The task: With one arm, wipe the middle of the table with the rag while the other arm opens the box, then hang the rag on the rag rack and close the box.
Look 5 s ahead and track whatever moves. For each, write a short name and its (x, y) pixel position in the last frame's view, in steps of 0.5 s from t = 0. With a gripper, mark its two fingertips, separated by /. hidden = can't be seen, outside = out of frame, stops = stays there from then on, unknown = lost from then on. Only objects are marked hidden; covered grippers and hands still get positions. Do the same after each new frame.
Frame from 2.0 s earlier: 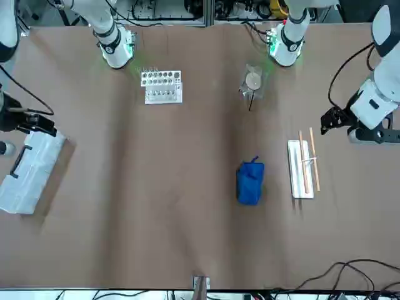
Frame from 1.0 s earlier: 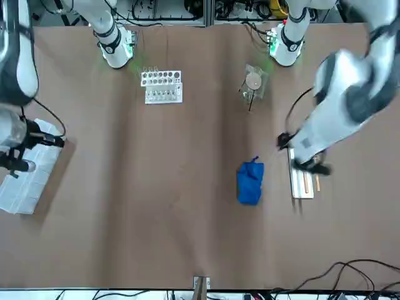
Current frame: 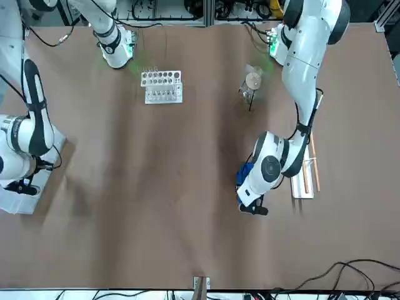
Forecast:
blue rag: (249, 182) (238, 178) (220, 179) (203, 180) (192, 180) (182, 178) (175, 182) (176, 195) (179, 201) (184, 196) (190, 191)
clear plastic box with black handle: (31, 167) (31, 167) (28, 164) (24, 162) stops
left gripper: (51, 169)/(49, 164) (50, 171)/(47, 166) (34, 161)/(31, 156) (17, 152)/(15, 147) (14, 151)/(12, 146) (14, 152)/(12, 148) (10, 151)/(9, 147) (20, 147)/(19, 142) (29, 141)/(28, 136) (36, 134)/(36, 129) (44, 127)/(44, 121)
right gripper: (239, 188)/(241, 178) (230, 181)/(232, 176) (212, 180)/(214, 177) (194, 180)/(197, 177) (184, 177)/(187, 175) (177, 175)/(180, 173) (171, 177)/(174, 176) (173, 188)/(176, 187) (177, 194)/(181, 192) (185, 192)/(187, 189) (192, 190)/(194, 187)

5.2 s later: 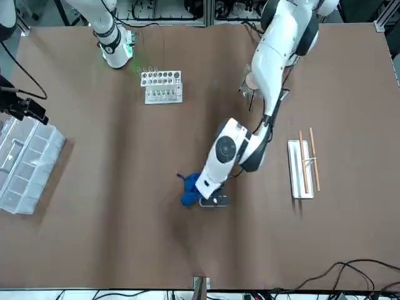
blue rag: (193, 189) (229, 184) (275, 172) (307, 166) (320, 164) (321, 165) (315, 168) (312, 169) stops
clear plastic box with black handle: (24, 163) (24, 163) (24, 163) (24, 163) (24, 163) (24, 163) (24, 163) (24, 163) (26, 164) (30, 167) (32, 168)
left gripper: (47, 124)/(47, 118) (44, 124)/(44, 118) (30, 122)/(30, 117) (11, 119)/(12, 114) outside outside (3, 129)/(2, 124) (3, 129)/(2, 125) (9, 140)/(8, 136) (19, 151)/(19, 147) (25, 156)/(25, 152)
right gripper: (195, 189)/(196, 186) (230, 187)/(232, 183) (277, 178)/(277, 174) (315, 171)/(315, 167) (330, 168)/(330, 163) (331, 170)/(331, 165) (320, 176)/(320, 172) (312, 179)/(312, 175) stops

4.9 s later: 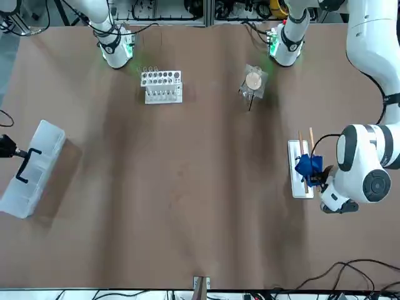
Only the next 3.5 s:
left gripper: (28, 157)/(28, 153) (16, 154)/(16, 150) outside outside (23, 157)/(24, 152) (45, 147)/(46, 142) (50, 136)/(51, 130) (50, 133)/(51, 127)
right gripper: (311, 179)/(311, 174) (309, 181)/(309, 174) (321, 176)/(321, 170) (336, 142)/(335, 136) (345, 125)/(343, 118) (343, 130)/(341, 123) stops

